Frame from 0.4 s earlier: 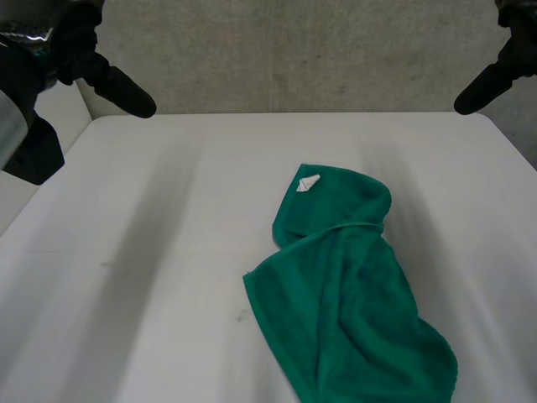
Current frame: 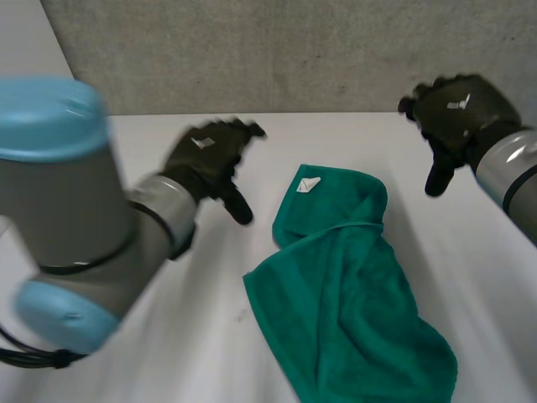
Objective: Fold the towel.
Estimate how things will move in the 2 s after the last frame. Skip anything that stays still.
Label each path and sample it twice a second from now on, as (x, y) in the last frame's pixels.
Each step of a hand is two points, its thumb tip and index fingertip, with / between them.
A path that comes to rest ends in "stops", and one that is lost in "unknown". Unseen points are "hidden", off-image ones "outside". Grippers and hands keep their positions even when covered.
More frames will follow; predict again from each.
green towel: (349, 306) (347, 309) (326, 269) (279, 225) (298, 192)
left robot hand: (246, 218)/(263, 133) (284, 264)/(294, 237) (243, 144)/(263, 97) (204, 129)/(230, 78) (177, 144)/(193, 106)
right robot hand: (434, 191)/(404, 108) (462, 257)/(440, 181) (408, 209)/(386, 145) (316, 174)/(301, 138) (325, 214)/(306, 183)

